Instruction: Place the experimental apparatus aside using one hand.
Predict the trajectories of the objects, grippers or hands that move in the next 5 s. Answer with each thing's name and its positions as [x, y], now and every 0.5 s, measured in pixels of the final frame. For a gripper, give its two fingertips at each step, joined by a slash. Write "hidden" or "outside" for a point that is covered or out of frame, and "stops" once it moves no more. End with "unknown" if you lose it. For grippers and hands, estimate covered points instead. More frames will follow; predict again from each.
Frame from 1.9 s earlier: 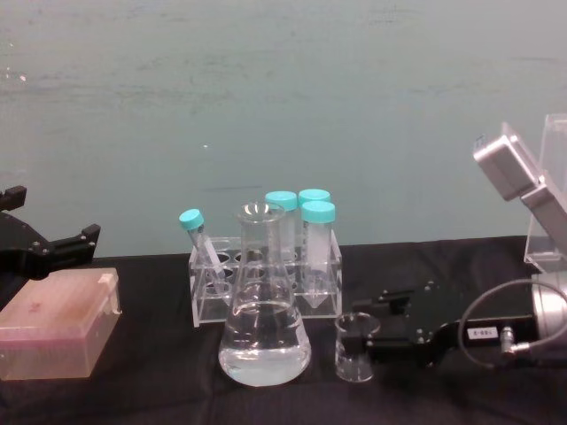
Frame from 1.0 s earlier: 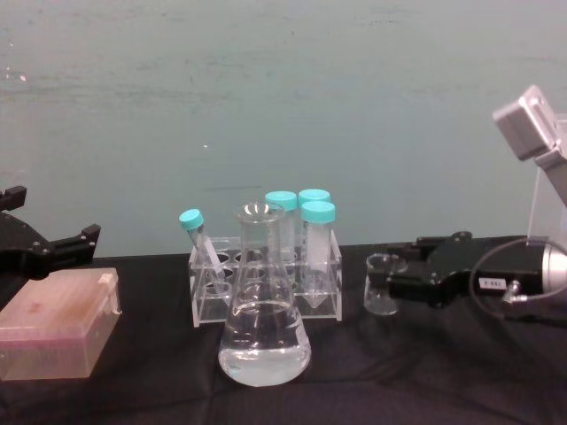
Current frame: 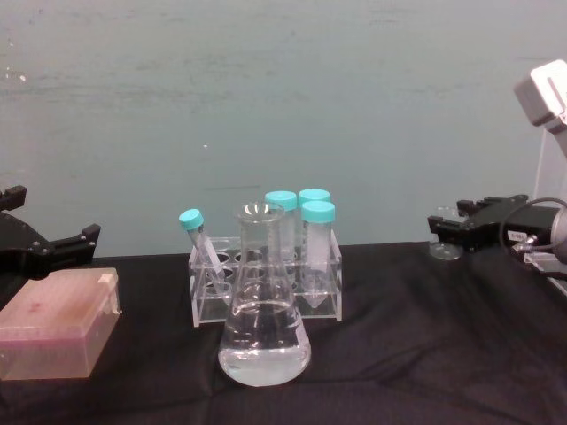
small glass beaker: [447, 233] [470, 237] [486, 240] [496, 244] [499, 248] [498, 252] [497, 256] stops
robot's right gripper: [434, 221]/[459, 207] [456, 226]/[484, 214] [472, 227]/[500, 215] [481, 232]/[510, 220] [484, 236]/[513, 224] [484, 237]/[513, 225] [484, 236]/[513, 224] [473, 241]/[525, 220] [472, 242]/[527, 219] [464, 213]/[520, 186] [426, 194]/[480, 162]

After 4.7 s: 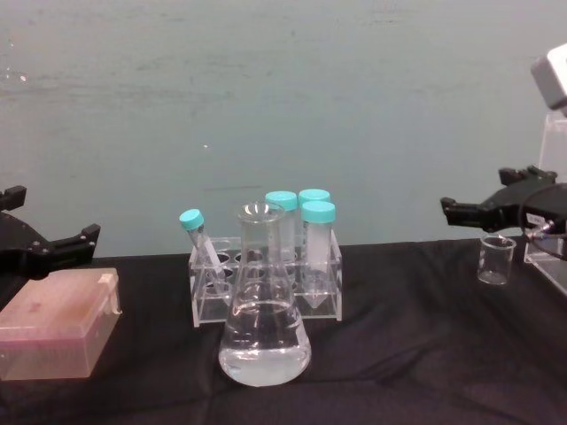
robot's right gripper: [446, 203]/[502, 174] [409, 196]/[461, 162] [371, 215]/[414, 174] [344, 254]/[376, 208] [324, 258]/[353, 212] [322, 243]/[350, 197] [306, 239]/[331, 196] [291, 243]/[314, 199] [276, 245]/[299, 203] [261, 248]/[283, 207] [253, 254]/[274, 214]

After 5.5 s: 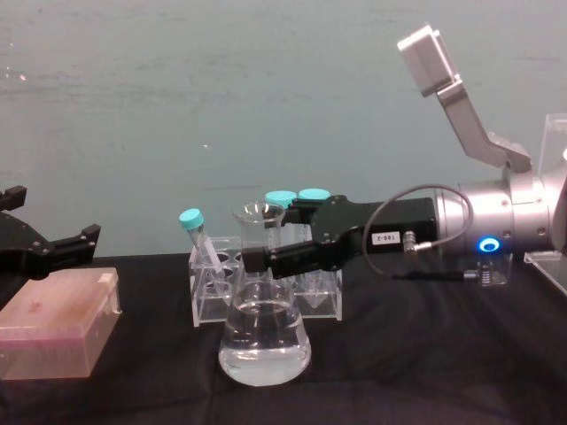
conical glass flask with clear liquid: [264, 303] [264, 303] [264, 303] [264, 303] [263, 303] [264, 302] [266, 295] [275, 280] [299, 266] [337, 255] [378, 234]
robot's right gripper: [245, 255]/[265, 214] [237, 261]/[257, 219] [235, 262]/[256, 220] [235, 262]/[256, 220] [238, 252]/[250, 228] [240, 249]/[249, 230] [243, 242]/[253, 224] [252, 223]/[263, 205] [276, 209]/[289, 191] [320, 199]/[334, 182] [361, 178]/[378, 163]

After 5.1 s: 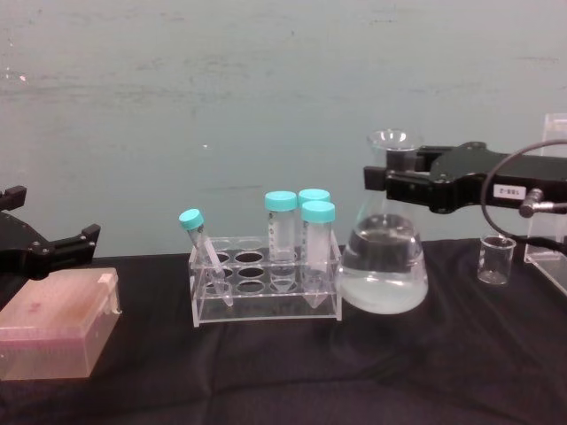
conical glass flask with clear liquid: [386, 230] [431, 229] [475, 228] [502, 236] [518, 242] [527, 246] [535, 251] [534, 252] [527, 254] [522, 256] [518, 258]
robot's right gripper: [368, 174]/[386, 160] [413, 175]/[435, 161] [457, 175]/[482, 161] [486, 182]/[512, 169] [505, 186]/[531, 173] [520, 195]/[547, 183] [520, 199]/[547, 188] [519, 200]/[545, 189] [510, 202]/[535, 191] [504, 207]/[529, 197] [499, 209]/[524, 199]

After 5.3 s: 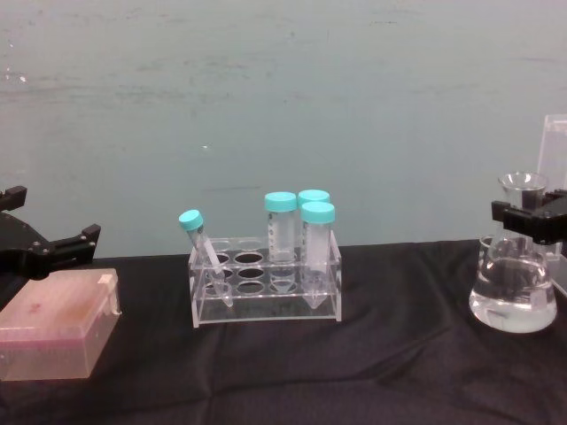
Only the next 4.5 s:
robot's right gripper: [499, 209]/[524, 199] [499, 209]/[525, 199] [487, 215]/[536, 195] [487, 214]/[543, 191] [496, 207]/[554, 181] [502, 168]/[564, 138] [479, 159]/[535, 123] [506, 193]/[558, 160] [537, 255]/outside [535, 260]/outside

